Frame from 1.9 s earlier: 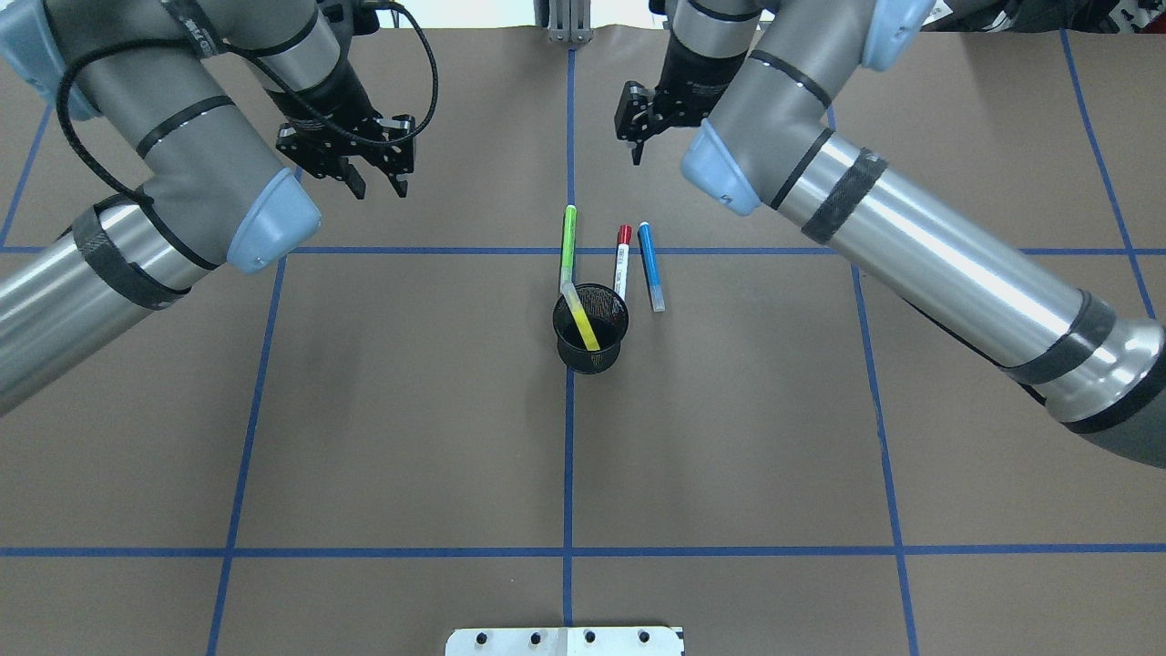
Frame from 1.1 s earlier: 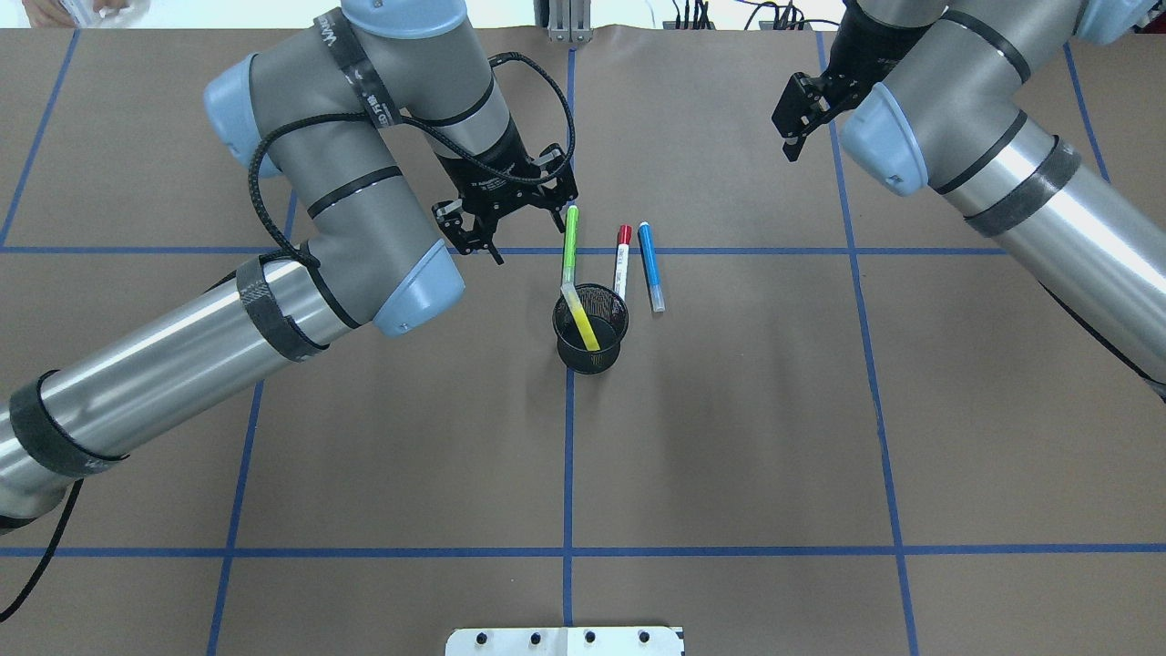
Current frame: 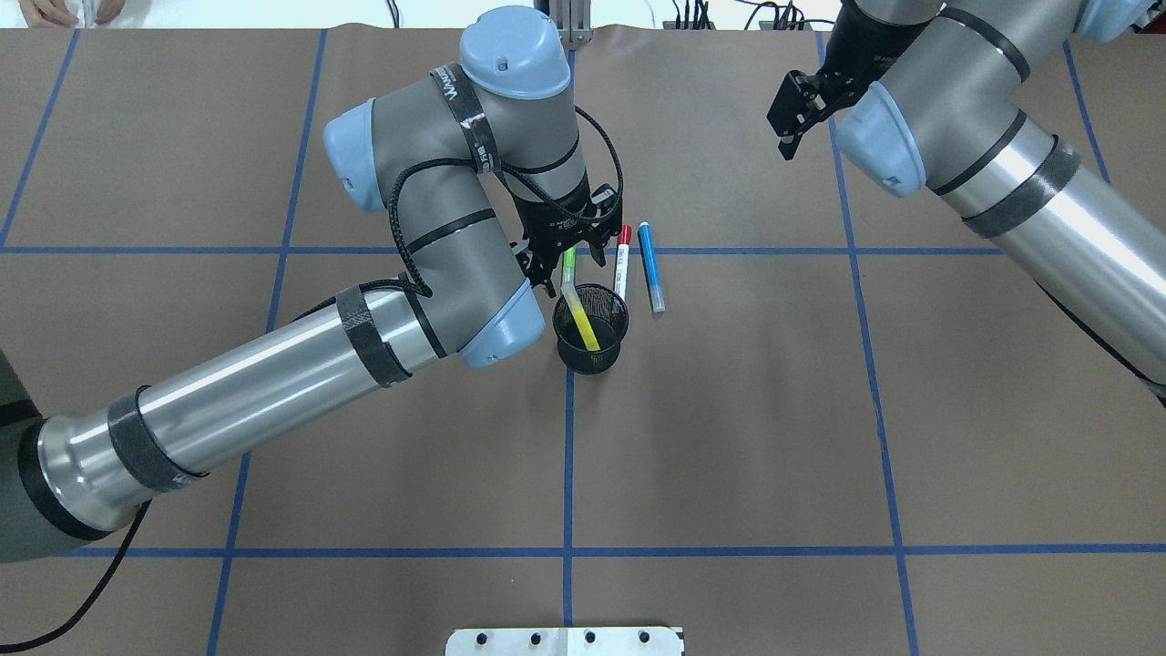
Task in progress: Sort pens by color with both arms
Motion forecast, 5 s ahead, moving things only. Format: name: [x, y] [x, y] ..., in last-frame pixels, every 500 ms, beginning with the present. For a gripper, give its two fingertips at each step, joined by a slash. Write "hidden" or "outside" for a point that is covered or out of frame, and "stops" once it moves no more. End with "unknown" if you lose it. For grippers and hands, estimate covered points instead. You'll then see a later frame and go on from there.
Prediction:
yellow highlighter pen: [581, 317] [581, 317] [581, 317] [585, 313] [592, 312] [596, 304] [554, 235] [510, 158] [496, 128] [498, 138] [504, 157]
robot's left gripper: [551, 291]/[597, 263] [555, 301]/[596, 278] [563, 301]/[593, 284] [570, 299]/[587, 289] [576, 297]/[587, 290] [579, 284]/[591, 277] [535, 212]/[549, 206] [491, 131]/[504, 125] [479, 106]/[491, 101] [489, 111]/[501, 107] [484, 138]/[495, 134]
robot's right gripper: [785, 154]/[855, 138] [771, 157]/[841, 141] [764, 161]/[834, 143] [762, 163]/[833, 146] [761, 165]/[831, 148] [758, 169]/[829, 151] stops

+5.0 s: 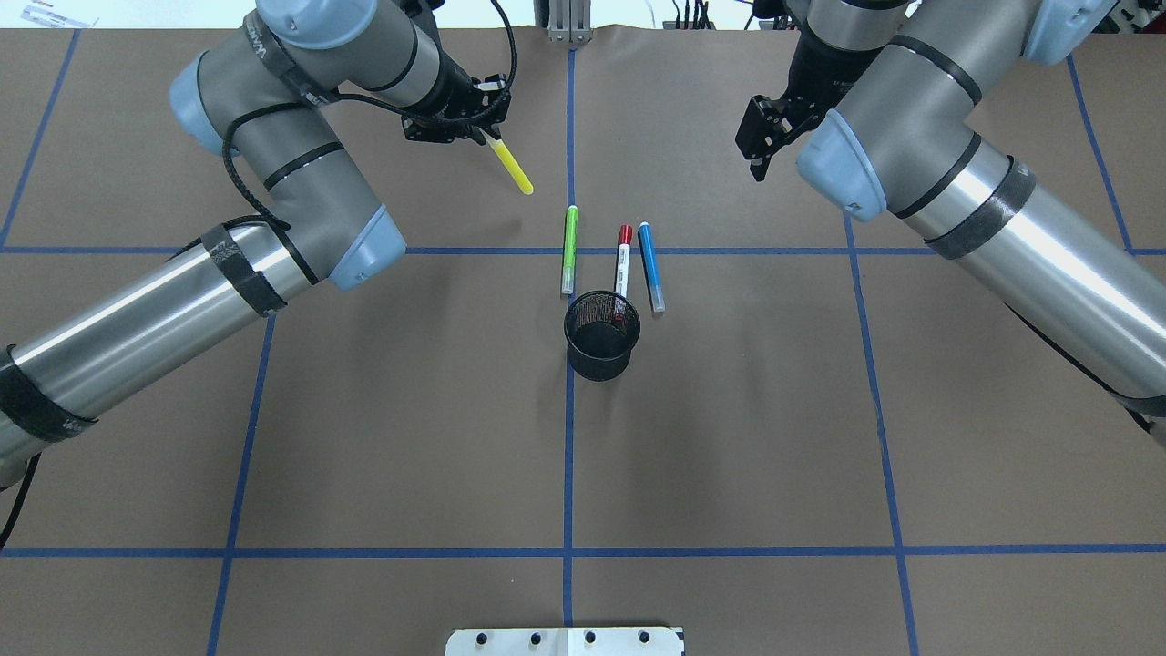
yellow highlighter pen: [505, 159] [515, 155] [519, 158] [520, 167] [521, 178] [485, 190] stops
robot's left gripper: [486, 138]/[497, 133] [496, 139]/[507, 135] [502, 143]/[513, 140] [510, 154]/[522, 152] [508, 160]/[530, 156] [502, 164]/[538, 158] [492, 197]/[530, 191] [411, 202]/[457, 204] [268, 142]/[313, 151] [41, 79]/[84, 98] outside
robot's right gripper: [757, 175]/[827, 157] [757, 176]/[826, 158] [757, 176]/[826, 158] [759, 178]/[828, 160] [761, 179]/[830, 161] [761, 179]/[830, 161] [760, 178]/[829, 160] [774, 162]/[846, 149] [862, 94]/[933, 86] [996, 63]/[1062, 55] [1139, 82]/outside

